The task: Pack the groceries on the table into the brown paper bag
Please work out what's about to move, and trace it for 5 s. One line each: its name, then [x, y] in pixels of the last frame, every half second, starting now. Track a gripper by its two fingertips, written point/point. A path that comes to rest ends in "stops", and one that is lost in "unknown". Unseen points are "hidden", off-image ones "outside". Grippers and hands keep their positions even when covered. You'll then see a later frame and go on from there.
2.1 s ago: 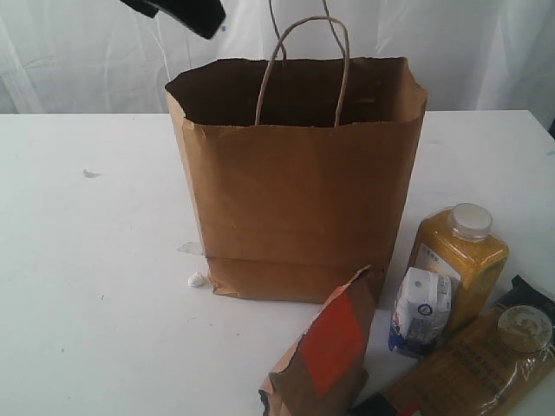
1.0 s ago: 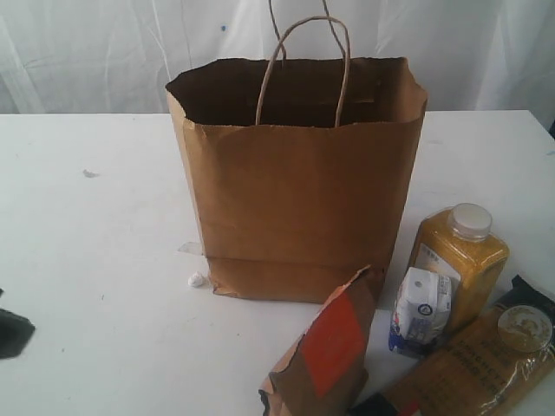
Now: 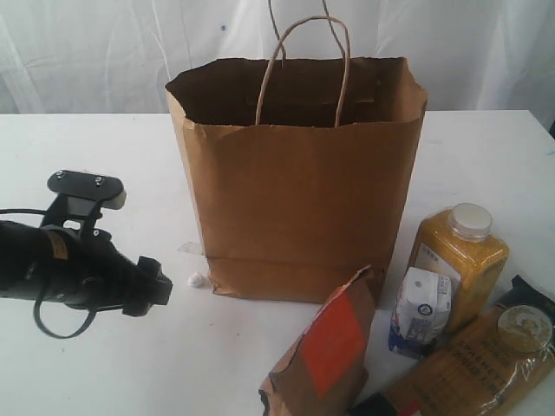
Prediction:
robot's left gripper: [131, 240]/[189, 245] [163, 238]/[216, 244] [172, 239]/[222, 245] [192, 244]/[210, 246] [173, 261]/[189, 264] [131, 182]/[148, 185] outside [193, 7]/[210, 8] [187, 11]/[243, 11] outside [46, 67]/[49, 68]

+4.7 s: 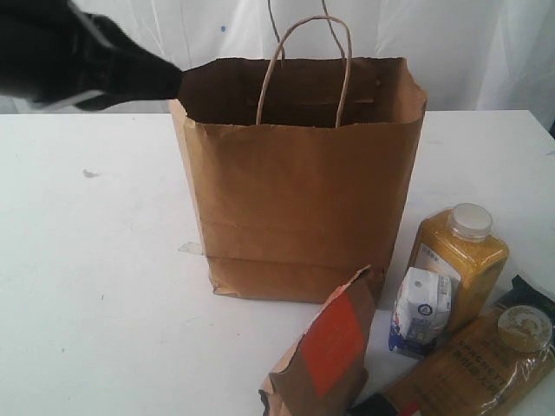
robot's left gripper: [127, 17]/[130, 17] [6, 129]/[9, 129] [20, 219]/[22, 220] outside outside outside stops

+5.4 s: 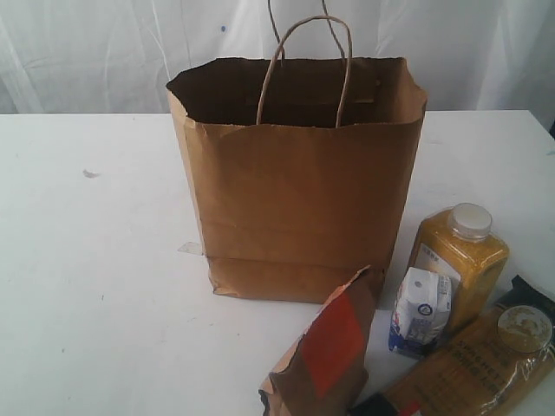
bottle of yellow grain: [454, 269] [454, 269] [452, 265] [458, 236] [493, 106] [474, 60] [418, 70] [383, 89] [384, 87] [395, 51] [408, 35]
robot's right gripper: outside [450, 257]/[518, 227] [428, 268]/[485, 242] [433, 266]/[471, 249] [483, 99]/[535, 77] outside [334, 36]/[379, 24] [352, 86]/[395, 71] [344, 89]/[386, 76] [356, 28]/[404, 14] outside

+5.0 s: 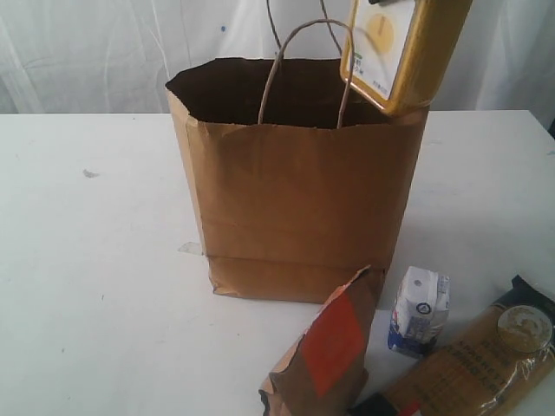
bottle of yellow grain: [408, 35] [380, 91] [373, 120] [328, 127] [313, 132] [323, 129] [351, 120] [371, 118] [386, 120] [396, 119] [401, 111]
brown paper bag with handles: [297, 177] [297, 177] [295, 178] [292, 179] [294, 180] [303, 179] [318, 176] [325, 175] stops
robot's right gripper: outside [341, 79]/[384, 67] [334, 113]/[375, 102] [291, 117]/[329, 100] [295, 125]/[330, 105] [301, 140]/[337, 118] [331, 123]/[372, 103] [342, 89]/[386, 68] [367, 95]/[412, 73] [355, 108]/[406, 87] [357, 77]/[423, 51]

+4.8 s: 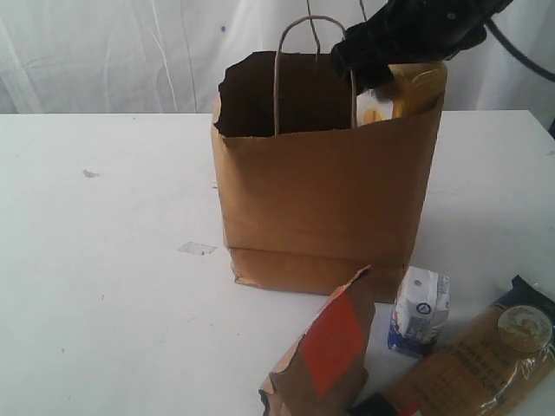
bottle of yellow grain: [399, 114] [405, 105] stops
blue and white milk carton: [420, 312] [420, 312] [420, 312] [420, 312] [420, 312] [420, 312] [420, 312] [420, 312] [417, 316] [419, 250] [378, 64]
robot's right gripper: [355, 89]/[417, 63] [386, 37]/[460, 9] outside [546, 132]/outside [479, 331]/[533, 281] [442, 327]/[494, 279] [406, 319]/[453, 274] [391, 328]/[432, 283] [398, 332]/[431, 300] [419, 246]/[463, 215] outside

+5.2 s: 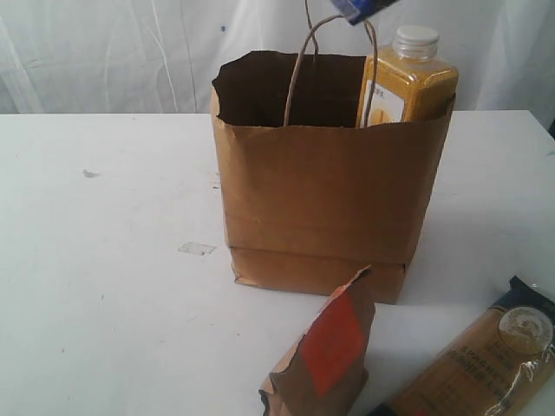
blue and white milk carton: [364, 2] [293, 42] [266, 81] hidden hidden hidden hidden hidden hidden hidden hidden
robot's right gripper: outside [251, 3]/outside [248, 81]/[285, 47] [245, 97]/[290, 57] [243, 95]/[291, 54] outside outside outside outside outside outside

